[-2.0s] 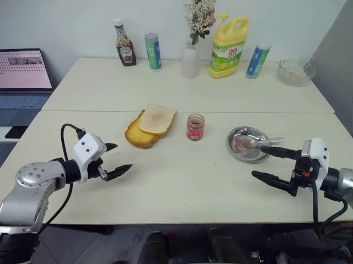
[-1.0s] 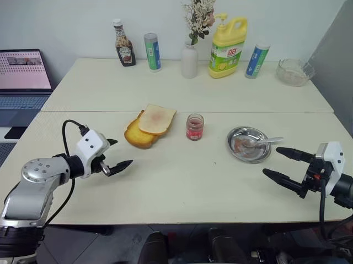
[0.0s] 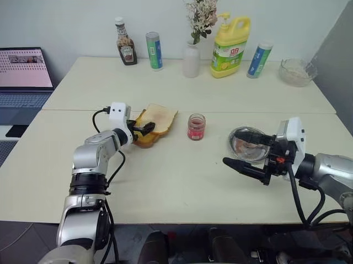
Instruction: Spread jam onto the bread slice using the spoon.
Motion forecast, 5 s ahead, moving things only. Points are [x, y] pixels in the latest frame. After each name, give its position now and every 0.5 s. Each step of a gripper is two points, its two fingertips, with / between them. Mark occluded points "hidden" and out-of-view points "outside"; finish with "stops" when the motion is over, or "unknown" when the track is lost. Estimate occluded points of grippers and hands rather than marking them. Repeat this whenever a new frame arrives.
white bread slice: [157, 119] [160, 119] [169, 133] [180, 152] [189, 166] [186, 167] stops
left gripper: [155, 124]/[136, 122] [154, 122]/[148, 121] [160, 135]/[157, 134] [170, 152]/[167, 150] [178, 165]/[174, 163] [176, 167]/[169, 161] [170, 173]/[158, 154] [164, 162]/[153, 138] [204, 160]/[201, 128] [214, 166]/[212, 135] [217, 168]/[215, 136]
right gripper: [222, 160]/[234, 134] [222, 163]/[233, 137] [226, 169]/[236, 142] [232, 176]/[241, 148] [237, 186]/[245, 158] [236, 192]/[243, 162] [237, 193]/[243, 163] [238, 185]/[245, 156] [271, 148]/[294, 144] [277, 137]/[280, 142] [276, 129]/[278, 136]

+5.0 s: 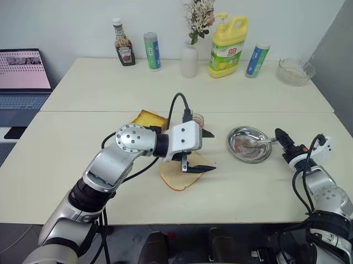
metal spoon: [263, 142] [262, 141] [254, 129] [226, 98] [204, 106] [198, 114] [197, 122] [198, 119] [199, 116] [201, 112] [202, 110]
left gripper: [217, 168]/[215, 136] [215, 167]/[213, 136] [204, 160]/[199, 131] [174, 142]/[161, 119] [167, 147]/[154, 124] [168, 147]/[155, 124] stops
right gripper: [276, 129]/[278, 136] [277, 128]/[278, 135] [270, 114]/[271, 120] [238, 72]/[240, 78] [205, 87]/[207, 92] [192, 99]/[194, 102] [191, 109]/[192, 111] [196, 105]/[198, 108] [201, 101]/[203, 105] [206, 95]/[209, 100] [210, 92]/[212, 97]

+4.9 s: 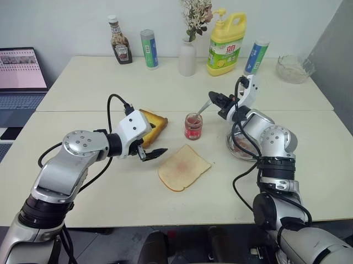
metal spoon: [201, 110] [204, 109] [208, 105] [201, 103] [186, 131] [175, 157] [188, 160] [197, 154] [182, 163] [187, 165] [194, 156]
left gripper: [168, 148]/[156, 127] [169, 147]/[157, 125] [171, 142]/[158, 121] [163, 152]/[150, 130] [155, 177]/[145, 152] [151, 200]/[143, 173] [153, 200]/[147, 172] [154, 200]/[148, 172] [154, 195]/[147, 168] stops
right gripper: [209, 92]/[211, 97] [215, 90]/[216, 96] [222, 88]/[223, 93] [216, 82]/[217, 87] [194, 108]/[196, 112] [176, 135]/[178, 138] [187, 139]/[189, 142] [198, 133]/[200, 136] [189, 141]/[191, 144] [196, 144]/[199, 148] [203, 135]/[206, 139]

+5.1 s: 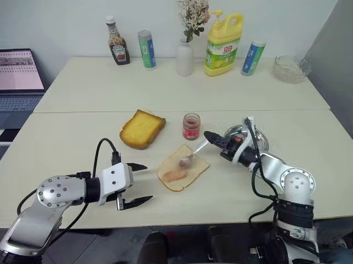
metal spoon: [195, 153] [176, 162] [199, 154] [182, 163] [191, 166] [208, 144] [205, 145] [207, 146] [208, 140] [212, 134] [237, 131]
left gripper: [153, 196]/[148, 168] [154, 196]/[148, 168] [155, 196]/[151, 168] [155, 195]/[151, 167] [156, 195]/[151, 167] [157, 194]/[153, 166] [158, 193]/[154, 165] [158, 192]/[154, 164] [161, 185]/[156, 157] [168, 170]/[162, 142] [191, 162]/[186, 132]
right gripper: [204, 133]/[206, 136] [183, 141]/[186, 145] [207, 135]/[209, 139] [190, 141]/[192, 145] [199, 144]/[201, 147] [217, 123]/[220, 127] [213, 125]/[216, 129] [215, 125]/[217, 129] [217, 118]/[220, 122] [224, 112]/[227, 116] [252, 111]/[254, 117]

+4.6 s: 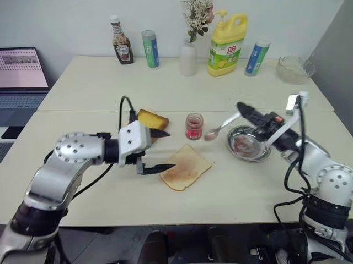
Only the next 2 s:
metal spoon: [222, 127] [241, 132] [259, 138] [265, 142] [261, 144]
left gripper: [176, 164]/[170, 135] [195, 161]/[189, 131] [213, 157]/[208, 127] [221, 155]/[216, 126] [221, 155]/[216, 126]
right gripper: [237, 103]/[239, 109] [256, 113]/[258, 119] [274, 122]/[276, 128] [274, 127]/[282, 132] [268, 129]/[285, 131]

